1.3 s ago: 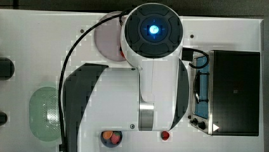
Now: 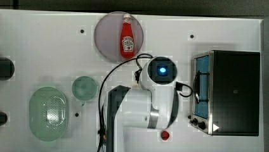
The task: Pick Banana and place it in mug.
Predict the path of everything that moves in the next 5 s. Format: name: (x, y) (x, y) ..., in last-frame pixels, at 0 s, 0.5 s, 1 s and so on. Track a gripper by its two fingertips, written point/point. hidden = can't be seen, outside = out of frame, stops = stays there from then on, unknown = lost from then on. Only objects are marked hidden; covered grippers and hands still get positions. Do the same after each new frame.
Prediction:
peeled yellow banana: (140, 92) hidden hidden hidden hidden hidden hidden hidden hidden (76, 100) hidden
gripper: (154, 98)/(142, 81) (147, 101)/(136, 85) (147, 99)/(138, 86) (143, 98)/(137, 90) (142, 94)/(138, 88) (149, 99)/(145, 92) (147, 88)/(141, 78) (98, 101)/(91, 94) (64, 103)/(58, 96) (74, 101)/(70, 94) (83, 107)/(77, 95)

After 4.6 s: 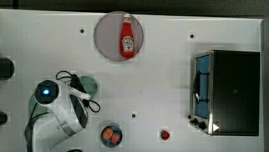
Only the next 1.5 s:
gripper: (79, 104)/(76, 97) (83, 107)/(76, 91) (82, 98)/(74, 80) (102, 98)/(91, 77)

